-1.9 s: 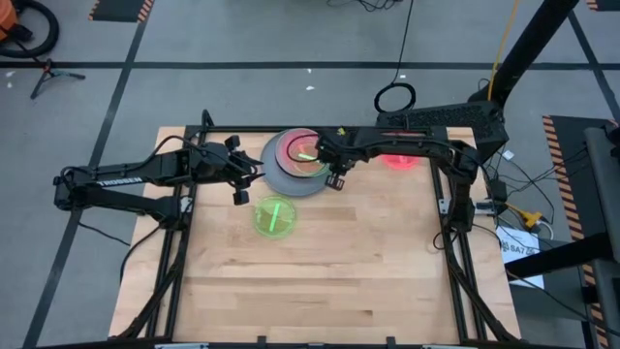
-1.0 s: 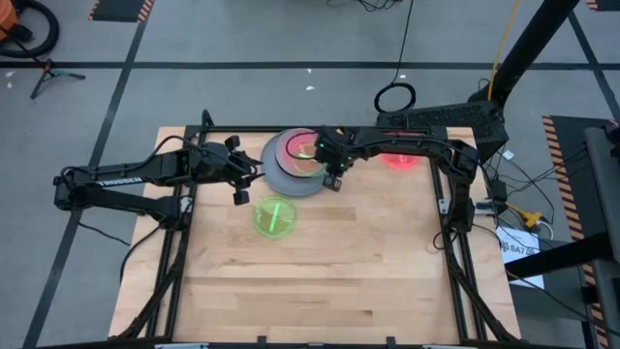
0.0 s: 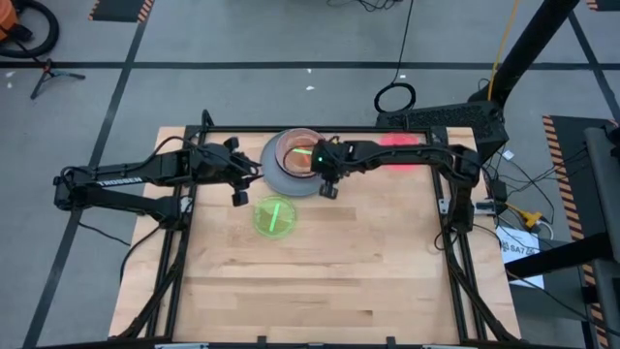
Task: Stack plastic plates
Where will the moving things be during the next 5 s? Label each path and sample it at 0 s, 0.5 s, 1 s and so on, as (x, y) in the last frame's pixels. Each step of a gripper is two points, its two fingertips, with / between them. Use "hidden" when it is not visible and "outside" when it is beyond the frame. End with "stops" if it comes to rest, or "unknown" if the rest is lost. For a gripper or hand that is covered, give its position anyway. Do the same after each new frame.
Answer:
robot's left gripper: (262, 165)/(263, 175) (255, 175)/(257, 184) (255, 194)/(257, 203) (263, 200)/(265, 208) (266, 196)/(268, 204) (266, 196)/(268, 204) (265, 197)/(267, 204) (265, 199)/(266, 203) (265, 200)/(266, 202) (265, 200)/(266, 202) (268, 195)/(268, 197)

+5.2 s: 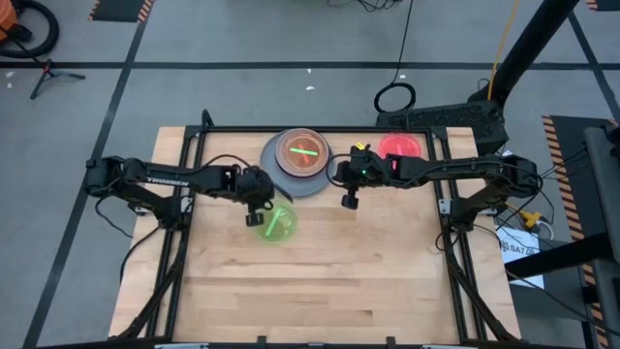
robot's left gripper: (268, 198)/(268, 200) (257, 211)/(257, 213) (257, 204)/(258, 206) (260, 201)/(262, 208) (263, 199)/(265, 211) (264, 202)/(267, 214) (265, 206)/(267, 212) (266, 206)/(267, 210) (266, 201)/(267, 205) (263, 204)/(263, 209) (259, 213)/(258, 218)
robot's right gripper: (333, 178)/(333, 178) (334, 180)/(334, 180) (334, 180)/(334, 179) (334, 180)/(334, 180) (334, 180)/(334, 180) (334, 180)/(334, 180) (334, 180)/(334, 180) (334, 179)/(334, 179) (334, 179)/(334, 179) (328, 183)/(329, 182) (305, 211)/(307, 207)

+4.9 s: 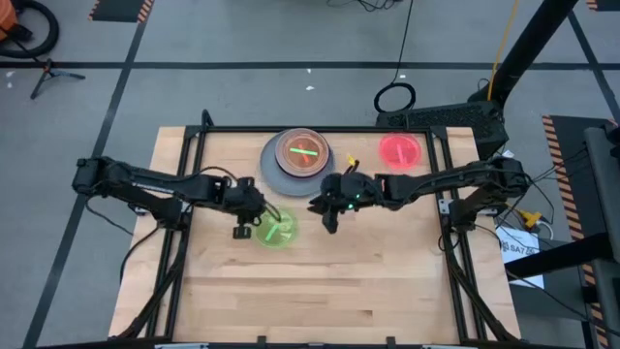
translucent green plastic plate: (275, 227) (275, 227) (275, 227) (274, 227) (272, 228) (271, 229) (273, 233) (277, 233) (290, 207) (300, 171) (305, 150)
robot's left gripper: (261, 209)/(261, 214) (255, 227)/(254, 232) (252, 234)/(251, 240) (251, 235)/(250, 241) (250, 235)/(250, 241) (251, 234)/(250, 240) (251, 234)/(250, 240) (255, 225)/(255, 231) (262, 211)/(263, 217) (266, 185)/(267, 191) (262, 160)/(263, 166)
robot's right gripper: (308, 208)/(310, 202) (296, 226)/(300, 222) (298, 218)/(302, 215) (293, 220)/(298, 218) (290, 221)/(294, 218) (289, 221)/(293, 218) (291, 219)/(291, 219) (291, 215)/(291, 215) (303, 190)/(303, 190) (320, 144)/(320, 144) (321, 133)/(321, 132)

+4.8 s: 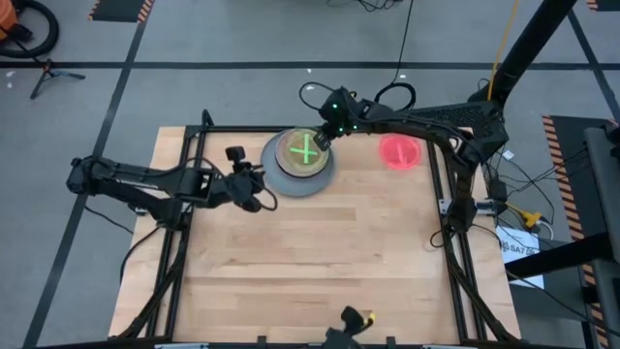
translucent pink plastic plate: (399, 150) (399, 150) (399, 150) (401, 150) (402, 150) (403, 150) (390, 147) (348, 146) (307, 149) stops
robot's left gripper: (264, 166)/(265, 172) (259, 160)/(260, 166) (252, 163)/(254, 168) (252, 159)/(254, 165) (249, 153)/(251, 159) (248, 153)/(250, 158) (250, 153)/(252, 159) (252, 152)/(255, 157) (252, 152)/(255, 157) (252, 152)/(255, 157) (258, 165)/(259, 170)
robot's right gripper: (319, 132)/(319, 132) (320, 135)/(323, 133) (341, 149)/(345, 146) (372, 156)/(376, 152) (382, 158)/(387, 154) (382, 155)/(387, 152) (377, 157)/(377, 157) (339, 155)/(339, 155) (304, 170)/(304, 168) (302, 173)/(305, 166) (299, 193)/(300, 186)

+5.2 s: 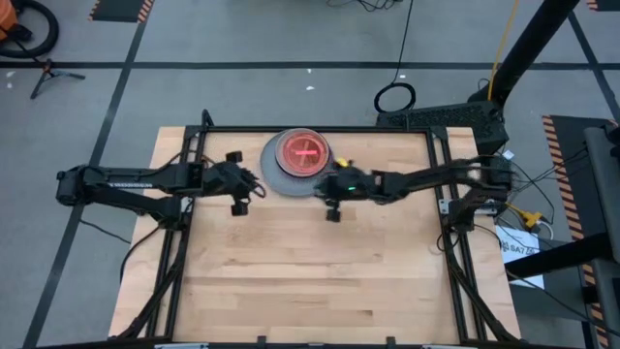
robot's left gripper: (259, 179)/(260, 185) (249, 181)/(250, 186) (249, 190)/(249, 195) (252, 193)/(252, 198) (250, 182)/(251, 187) (246, 178)/(248, 182) stops
robot's right gripper: (310, 196)/(311, 189) (356, 193)/(356, 189) (385, 200)/(385, 196) (388, 203)/(389, 199) (387, 194)/(388, 190) stops

